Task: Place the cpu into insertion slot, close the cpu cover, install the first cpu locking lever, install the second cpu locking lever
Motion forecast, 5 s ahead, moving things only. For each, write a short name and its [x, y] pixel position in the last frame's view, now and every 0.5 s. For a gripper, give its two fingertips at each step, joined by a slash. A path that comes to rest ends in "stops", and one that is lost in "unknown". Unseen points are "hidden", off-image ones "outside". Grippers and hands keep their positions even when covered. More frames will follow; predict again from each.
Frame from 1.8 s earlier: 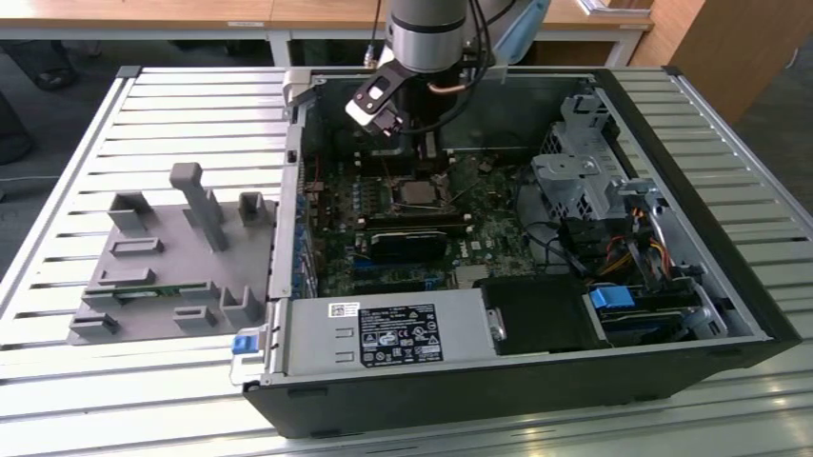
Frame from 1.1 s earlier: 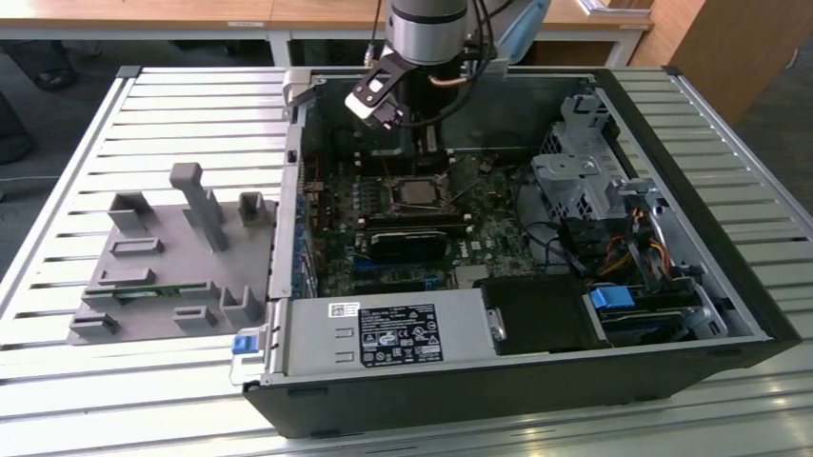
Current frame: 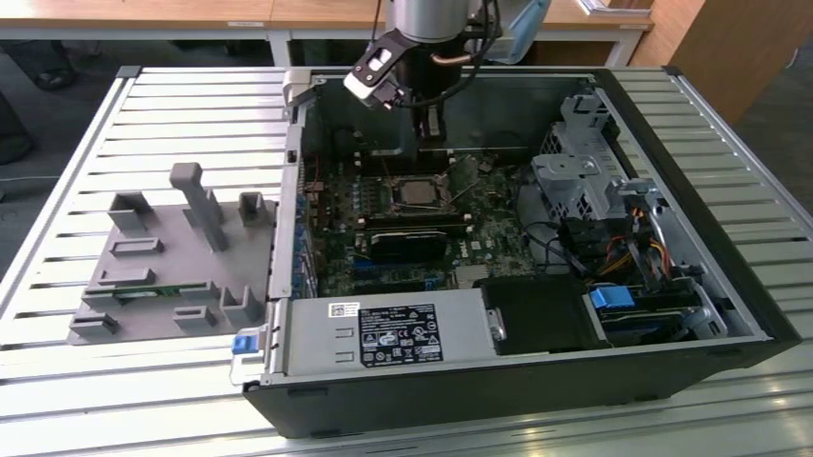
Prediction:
gripper: [423, 165]/[423, 165] [423, 160]/[423, 159] [423, 156]/[423, 156] [426, 157]/[426, 157] [440, 157]/[440, 157] [453, 157]/[453, 157] [461, 158]/[460, 158] [463, 159]/[463, 159] [466, 162]/[466, 162] [469, 164]/[469, 163] [474, 164]/[474, 164]

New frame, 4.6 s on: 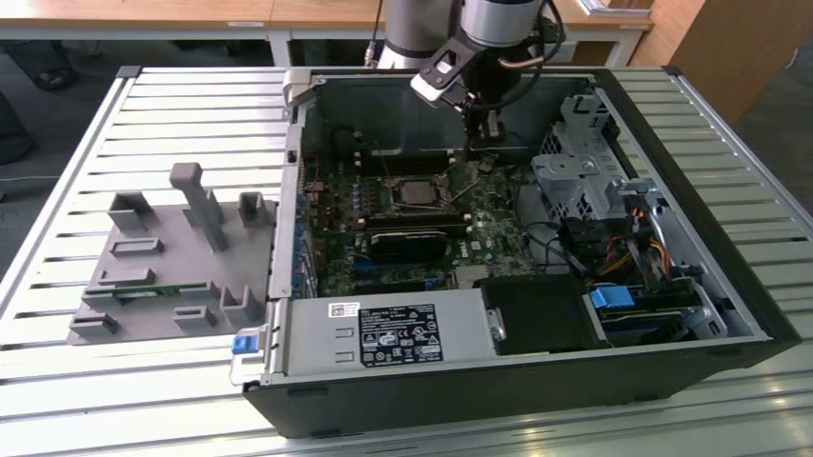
gripper: [470, 164]/[470, 163] [475, 164]/[475, 164] [478, 164]/[478, 164] [481, 164]/[481, 164] [484, 165]/[484, 165] [487, 166]/[487, 166] [487, 168]/[487, 168] [485, 171]/[485, 171] [476, 172]/[476, 172] [467, 173]/[467, 173] [457, 174]/[457, 174]

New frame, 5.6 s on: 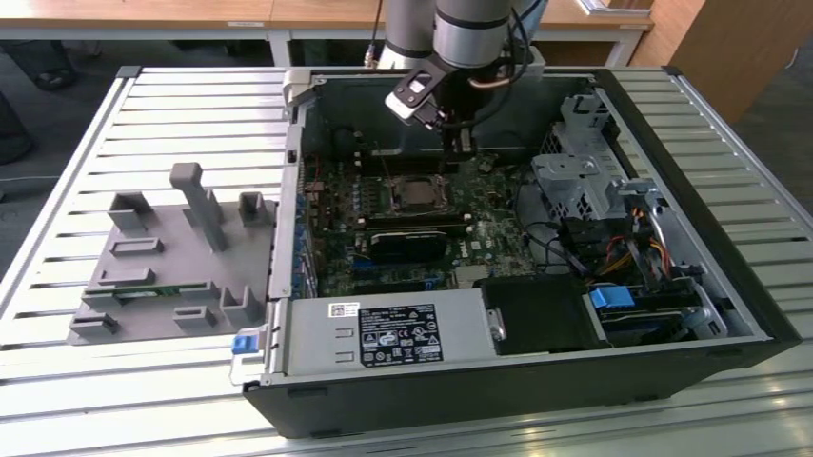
metal cpu locking lever: [443, 188] [440, 188] [437, 190] [433, 192] [430, 195] [427, 198] [425, 201] [424, 204] stops
gripper: [448, 176]/[448, 175] [443, 177]/[443, 177] [436, 179]/[436, 179] [426, 181]/[426, 181] [423, 185]/[423, 185] [417, 187]/[417, 187] [408, 189]/[408, 189] stops

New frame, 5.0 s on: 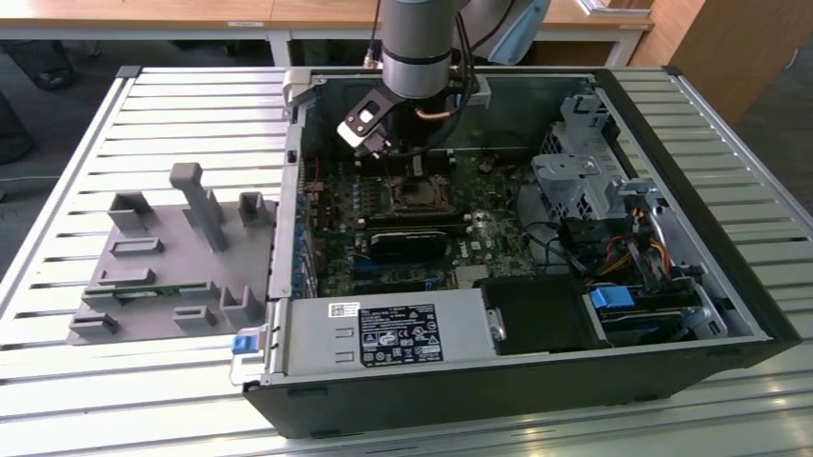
gripper: [409, 195]/[409, 194] [410, 190]/[410, 189] [412, 188]/[411, 188] [414, 188]/[414, 188] [417, 188]/[417, 188] [418, 188]/[418, 187] [418, 187]/[418, 187] [418, 186]/[418, 185] [418, 182]/[418, 182] [419, 179]/[419, 179] [419, 175]/[419, 175]

